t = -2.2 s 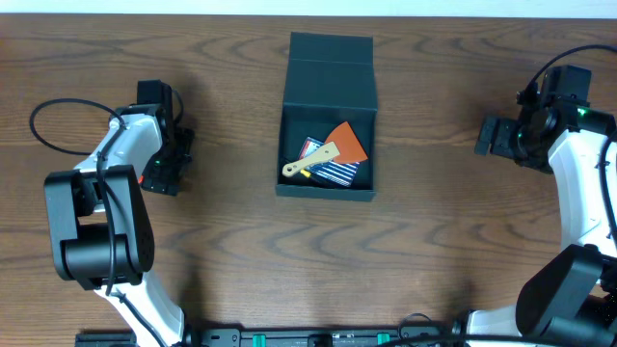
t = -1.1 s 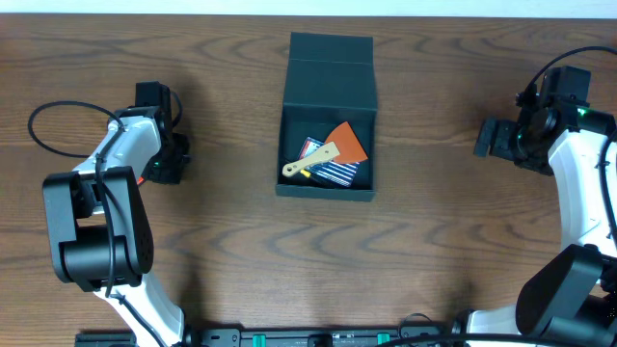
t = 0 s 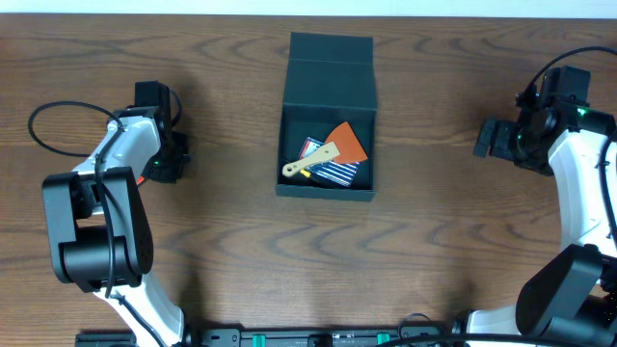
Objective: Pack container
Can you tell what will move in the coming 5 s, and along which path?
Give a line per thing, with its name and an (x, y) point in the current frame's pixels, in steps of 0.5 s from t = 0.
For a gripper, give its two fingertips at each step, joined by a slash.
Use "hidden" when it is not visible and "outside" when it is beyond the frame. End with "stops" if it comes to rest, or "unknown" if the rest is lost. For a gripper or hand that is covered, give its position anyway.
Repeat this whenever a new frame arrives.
small hammer with black grip: hidden hidden hidden hidden (205, 114) (241, 107) (280, 111) (307, 125) (334, 139) (336, 145) (331, 145)
robot's left gripper: (174, 172)/(176, 165) (175, 173)/(178, 166) (181, 172)/(184, 167) (180, 172)/(184, 167) (184, 162)/(189, 158) (211, 135)/(217, 134) (278, 131)/(284, 134) (282, 146)/(287, 149) (288, 144)/(293, 148) (290, 147)/(294, 151) (282, 149)/(297, 164)

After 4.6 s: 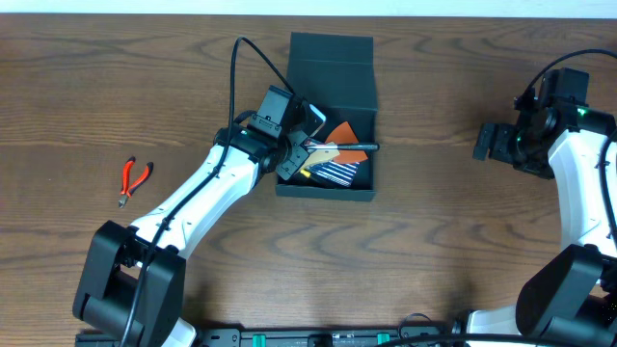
small hammer with black grip: (336, 147) (330, 145) (324, 143) stops
robot's left gripper: (290, 148)/(294, 152) (279, 145)/(301, 168) (278, 145)/(302, 169) (161, 123)/(215, 130) (101, 167)/(155, 165) (129, 174)/(173, 188) (136, 171)/(177, 186) (131, 171)/(171, 185) (136, 169)/(175, 184) (142, 176)/(175, 188) (151, 180)/(167, 186)

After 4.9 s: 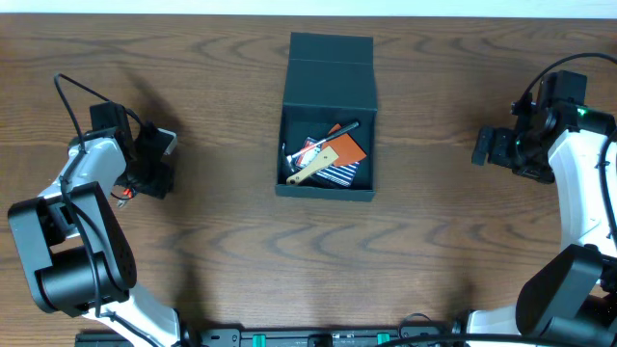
red-handled pliers: (133, 183) (136, 191) (140, 198) (152, 196) (167, 188) hidden hidden (324, 180) stops
robot's left gripper: (149, 179)/(168, 186) (159, 183)/(160, 183) (159, 184)/(160, 184) (173, 186)/(173, 187) (193, 173)/(194, 173) (281, 135)/(281, 136) (338, 158)/(338, 159) (334, 163)/(339, 181) (317, 149)/(332, 185) (197, 94)/(243, 114) (145, 113)/(200, 122)
robot's right gripper: (475, 156)/(522, 170) (475, 156)/(522, 170) (475, 156)/(522, 170) (475, 156)/(522, 170) (475, 156)/(522, 170) (475, 156)/(522, 170) (474, 157)/(522, 171) (474, 158)/(522, 172) (475, 152)/(522, 165) (455, 76)/(508, 76) (465, 95)/(515, 100)

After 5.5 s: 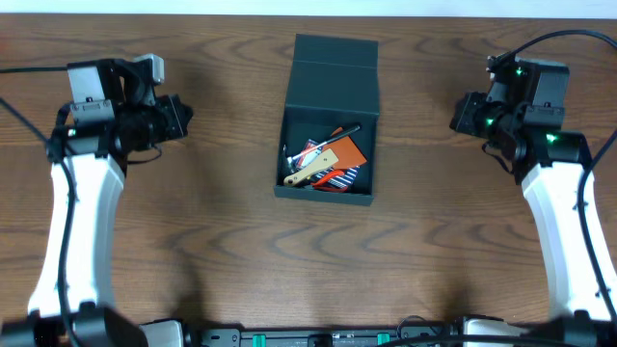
robot's left gripper: (191, 108)/(192, 108) (220, 89)/(221, 89) (230, 91)/(230, 91) (239, 75)/(239, 75) (248, 77)/(248, 77) (273, 86)/(273, 85) (274, 85)/(274, 84) (281, 87)/(281, 86) (274, 88)/(274, 88) (276, 94)/(276, 93) (280, 95)/(280, 95)
robot's right gripper: (457, 103)/(457, 103) (430, 102)/(430, 102) (407, 100)/(407, 100) (403, 91)/(403, 91) (399, 101)/(399, 101) (394, 104)/(394, 104) (384, 98)/(384, 98) (384, 98)/(384, 98) (385, 100)/(385, 100) (386, 102)/(386, 102) (374, 97)/(374, 97)

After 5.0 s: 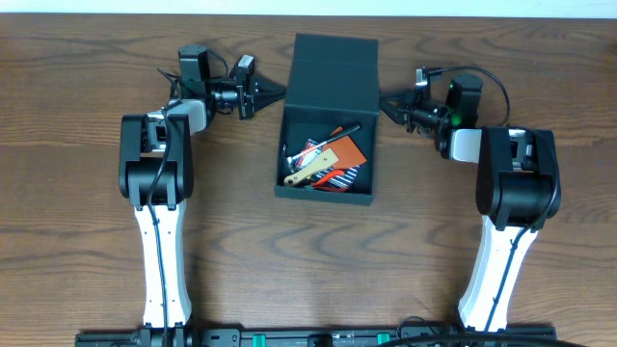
dark box with hinged lid: (330, 120) (328, 108) (327, 103) (325, 102) (326, 99) (326, 98) (327, 97) (328, 103) (322, 152) (322, 158) (322, 158)
robot's left gripper: (280, 95)/(280, 95) (280, 90)/(280, 89) (280, 83)/(280, 83) (282, 79)/(282, 79) (285, 76)/(285, 75) (285, 74)/(285, 74) (295, 74)/(295, 73) (295, 64)/(295, 64) (294, 86)/(294, 85) (293, 82)/(293, 82) (280, 79)/(280, 79)

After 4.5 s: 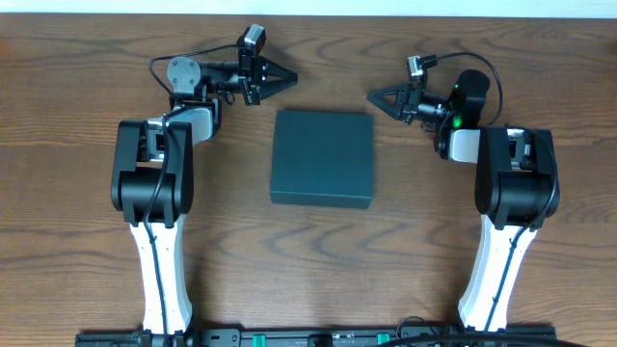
robot's left gripper: (293, 82)/(293, 82) (280, 79)/(280, 79) (256, 108)/(256, 107) (234, 112)/(234, 111) (234, 138)/(235, 138) (230, 126)/(230, 126) (229, 126)/(230, 126) (228, 124)/(229, 124) (226, 124)/(226, 124) (223, 137)/(224, 137) (200, 153)/(200, 153)
robot's right gripper: (369, 95)/(369, 95) (369, 95)/(369, 95) (368, 97)/(368, 97) (363, 104)/(363, 104) (355, 106)/(355, 106) (340, 112)/(340, 112) (406, 63)/(406, 63) (420, 44)/(420, 44) (402, 102)/(402, 102) (410, 109)/(410, 109) (361, 141)/(361, 141)

